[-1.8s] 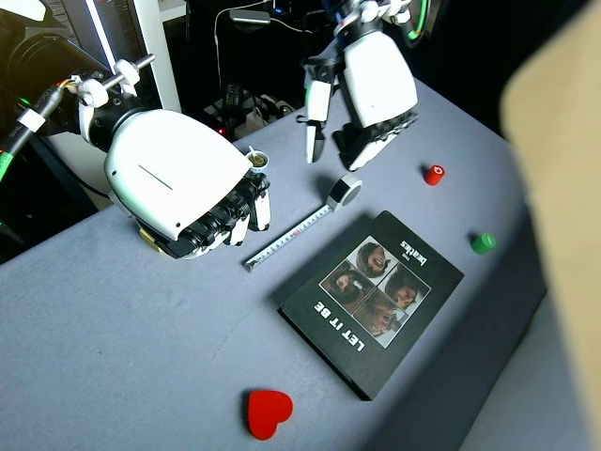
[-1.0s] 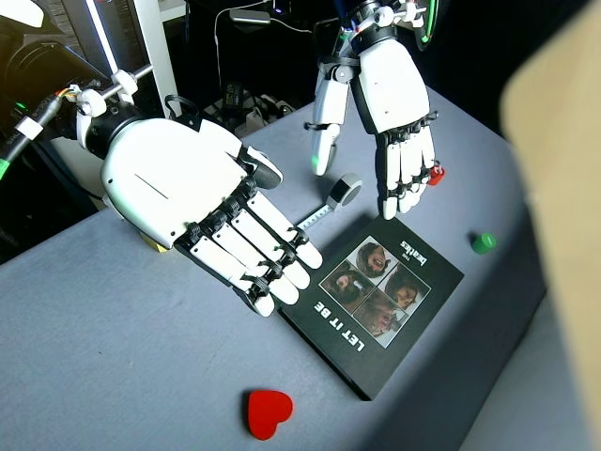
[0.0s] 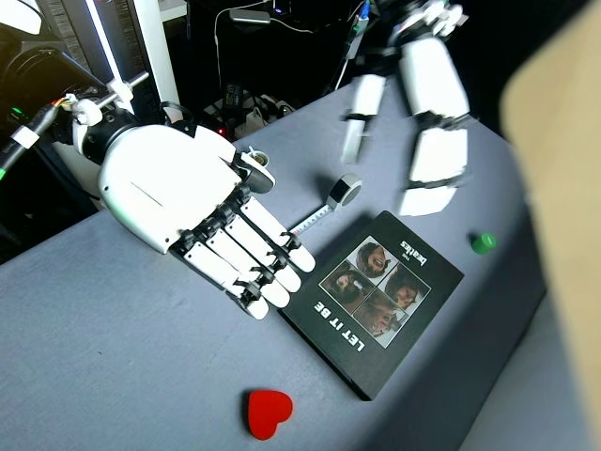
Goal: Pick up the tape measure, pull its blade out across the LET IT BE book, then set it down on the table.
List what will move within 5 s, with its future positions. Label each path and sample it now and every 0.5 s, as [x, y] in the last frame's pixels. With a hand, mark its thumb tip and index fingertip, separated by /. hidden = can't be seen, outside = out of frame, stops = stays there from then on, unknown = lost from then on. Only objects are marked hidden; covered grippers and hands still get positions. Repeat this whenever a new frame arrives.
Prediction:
grey tape measure: [344, 192] [344, 192] [344, 192] [344, 192] [344, 192] [343, 191] [340, 189] [338, 187] [352, 183] [388, 180] [400, 182]
left robot hand: [270, 187]/[311, 268] [270, 188]/[310, 268] [269, 189]/[308, 270] [269, 190]/[307, 270] [268, 190]/[305, 270] [268, 190]/[305, 271] [268, 190]/[305, 271] [268, 190]/[304, 271] [283, 195]/[325, 262] [320, 208]/[371, 247] [345, 222]/[391, 256]
right robot hand: [347, 163]/[405, 213] [332, 166]/[374, 210] [331, 170]/[364, 209] [335, 173]/[366, 209] [332, 174]/[363, 210] [329, 174]/[359, 211] [327, 176]/[352, 209] [326, 177]/[343, 204] [339, 176]/[357, 201] [372, 174]/[394, 201] [384, 175]/[406, 203]

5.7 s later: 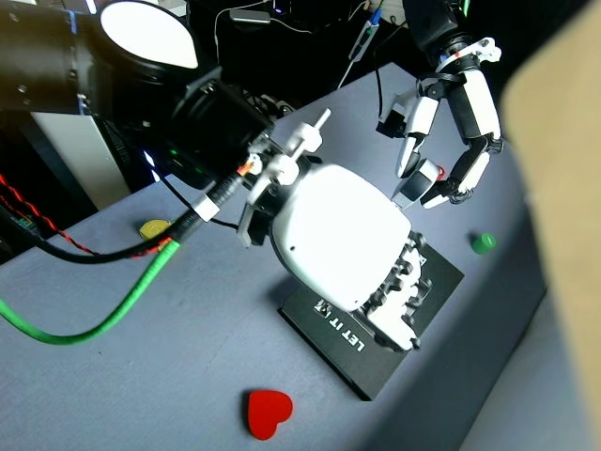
left robot hand: [380, 242]/[419, 268] [364, 242]/[398, 257] [362, 245]/[391, 256] [358, 248]/[385, 257] [358, 249]/[383, 257] [358, 249]/[383, 257] [356, 250]/[377, 259] [351, 255]/[366, 264] [342, 270]/[358, 279] [335, 283]/[351, 292] [330, 295]/[347, 303]

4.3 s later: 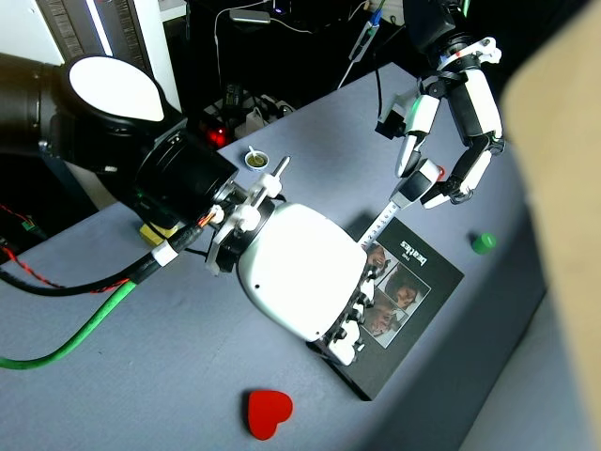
grey tape measure: [415, 184] [414, 184] [415, 184] [416, 184] [416, 184] [417, 184] [417, 184] [417, 184] [418, 184] [420, 189] [427, 196]
left robot hand: [337, 279]/[353, 288] [332, 289]/[348, 298] [327, 303]/[344, 311] [315, 327]/[332, 335] [300, 358]/[316, 367] [292, 380]/[309, 389] [287, 396]/[304, 406] [286, 386]/[307, 399] [287, 366]/[318, 402] [313, 304]/[363, 409] [295, 236]/[353, 351]
right robot hand: [399, 177]/[424, 207] [397, 178]/[423, 208] [398, 178]/[424, 208] [399, 178]/[424, 208] [398, 178]/[424, 208] [399, 178]/[426, 208] [400, 178]/[426, 208] [400, 178]/[426, 208] [400, 178]/[426, 208] [404, 182]/[429, 212] [414, 188]/[437, 217]

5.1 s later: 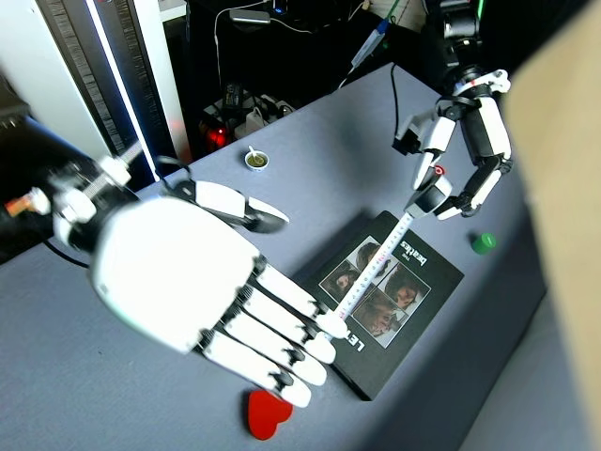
grey tape measure: [429, 197] [434, 200] [439, 203] [443, 205] [448, 204] [446, 204] [444, 204] [440, 201] [424, 188] [395, 170] [375, 168]
left robot hand: [287, 223]/[347, 335] [273, 204]/[329, 308] [258, 186]/[311, 281] [246, 171]/[296, 258] [242, 168]/[290, 253] [242, 171]/[291, 251] [242, 173]/[291, 249] stops
right robot hand: [416, 189]/[439, 218] [421, 192]/[443, 220] [425, 196]/[447, 222] [430, 198]/[451, 223] [435, 197]/[455, 222] [433, 197]/[453, 221] [430, 197]/[450, 221] [427, 194]/[447, 219] [411, 181]/[430, 208] [383, 162]/[399, 190] [367, 158]/[382, 186]

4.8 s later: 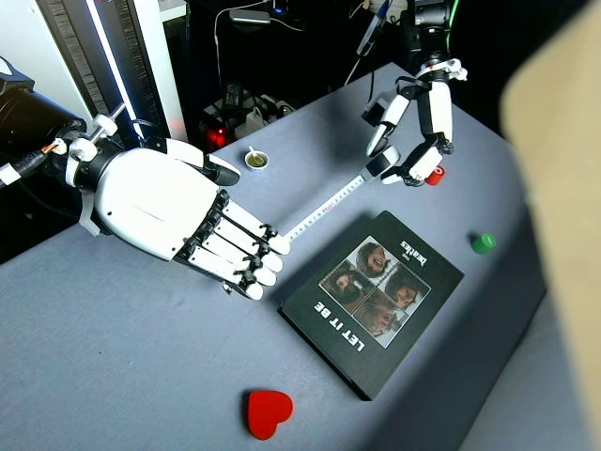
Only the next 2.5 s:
grey tape measure: [380, 163] [368, 174] [358, 184] [360, 188] [362, 193] [363, 196]
left robot hand: [239, 177]/[289, 250] [239, 177]/[288, 250] [240, 180]/[286, 250] [243, 194]/[280, 251] [246, 209]/[274, 251] [249, 221]/[269, 252]
right robot hand: [369, 155]/[384, 182] [363, 162]/[378, 192] [360, 170]/[377, 202] [373, 181]/[398, 211] [386, 191]/[420, 220] [396, 199]/[437, 227]

